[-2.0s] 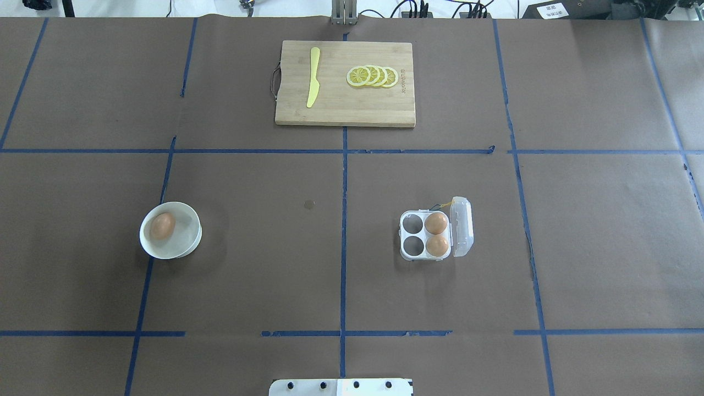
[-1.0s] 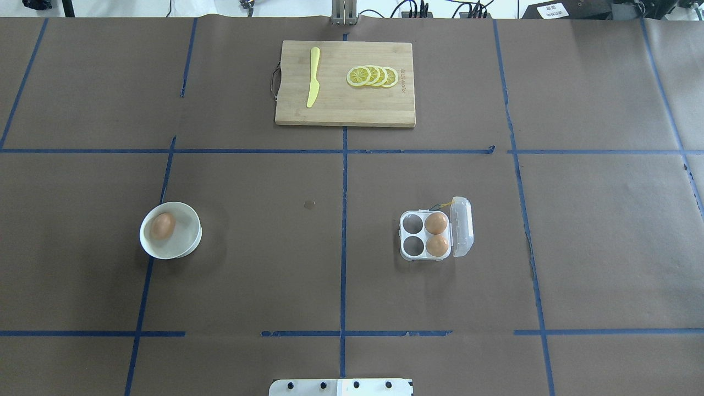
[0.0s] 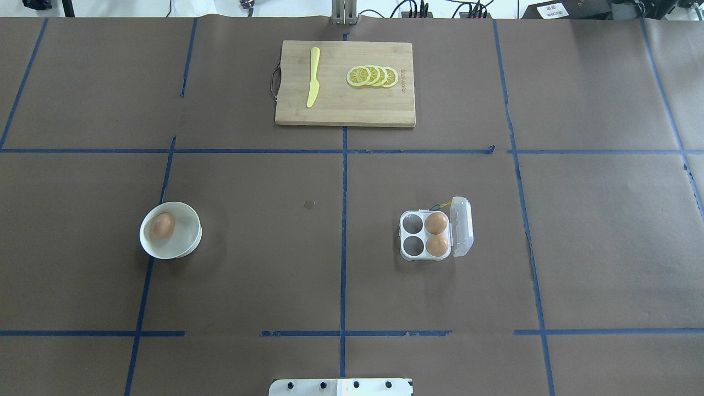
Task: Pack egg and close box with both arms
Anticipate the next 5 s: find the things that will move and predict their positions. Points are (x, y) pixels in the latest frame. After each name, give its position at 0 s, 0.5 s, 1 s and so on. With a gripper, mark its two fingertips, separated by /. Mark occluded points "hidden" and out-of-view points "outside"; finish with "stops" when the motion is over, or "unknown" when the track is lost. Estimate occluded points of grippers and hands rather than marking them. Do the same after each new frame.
brown egg: (162, 227) (162, 227) (162, 227) (162, 227) (162, 226) (163, 225) (165, 223) (167, 222) (170, 221) stops
robot's left gripper: outside (10, 99)/(31, 124) (113, 157)/(145, 172) (152, 208)/(184, 214) (159, 220)/(184, 223) (155, 221)/(181, 226) (155, 222)/(180, 226) (155, 223)/(181, 227) (160, 222)/(185, 226) (163, 221)/(187, 225) (167, 220)/(186, 224)

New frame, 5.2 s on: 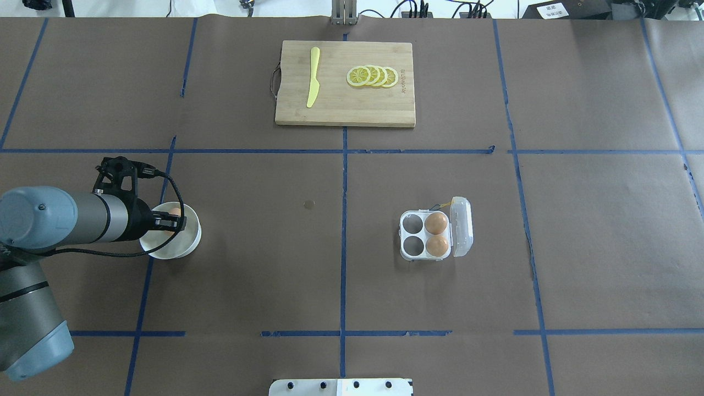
brown egg: (174, 218) (173, 213) (214, 192) (299, 191) (367, 196) (398, 212) (407, 219) (415, 225) (417, 229) (418, 232) (418, 235)
robot's left gripper: (165, 218)/(184, 222) (159, 214)/(178, 220) (206, 186)/(222, 194) (299, 167)/(315, 175) (362, 195)/(378, 210) (392, 203)/(406, 221) (401, 211)/(413, 229) (410, 216)/(423, 234) (412, 220)/(425, 238) stops

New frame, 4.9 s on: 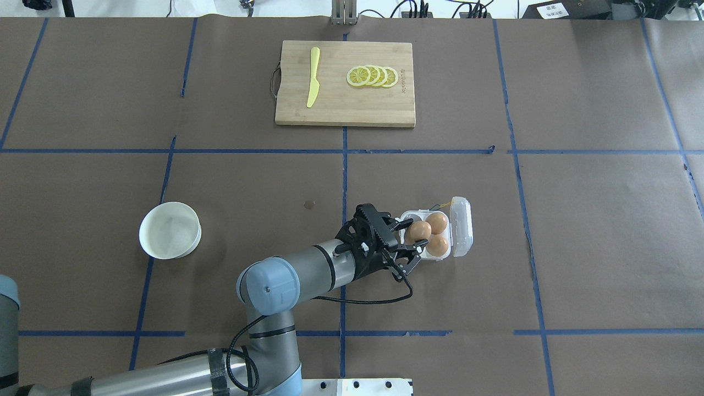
robot's left gripper: (413, 223)/(427, 242) (404, 218)/(429, 253) (409, 201)/(436, 237) (354, 160)/(382, 196) (177, 76)/(212, 108) outside/(28, 86) outside outside outside outside outside
robot's right gripper: outside outside outside outside outside outside outside (679, 146)/outside (550, 183)/(589, 185) (461, 208)/(499, 213) (433, 196)/(469, 205)

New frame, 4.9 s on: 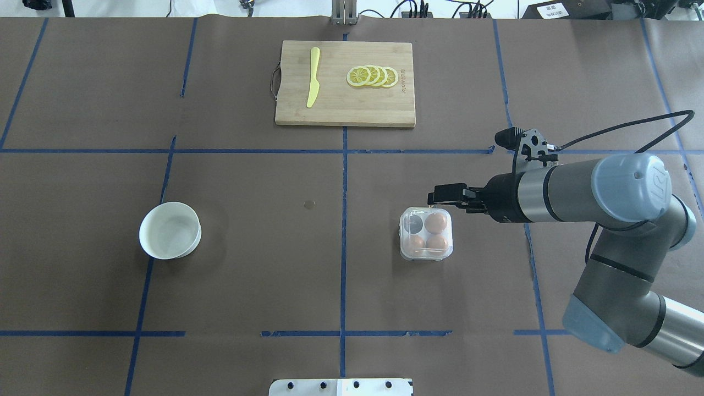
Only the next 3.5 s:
robot's right gripper: (432, 198)/(468, 206) (472, 181)/(514, 184) (597, 158)/(641, 150) outside outside outside outside outside

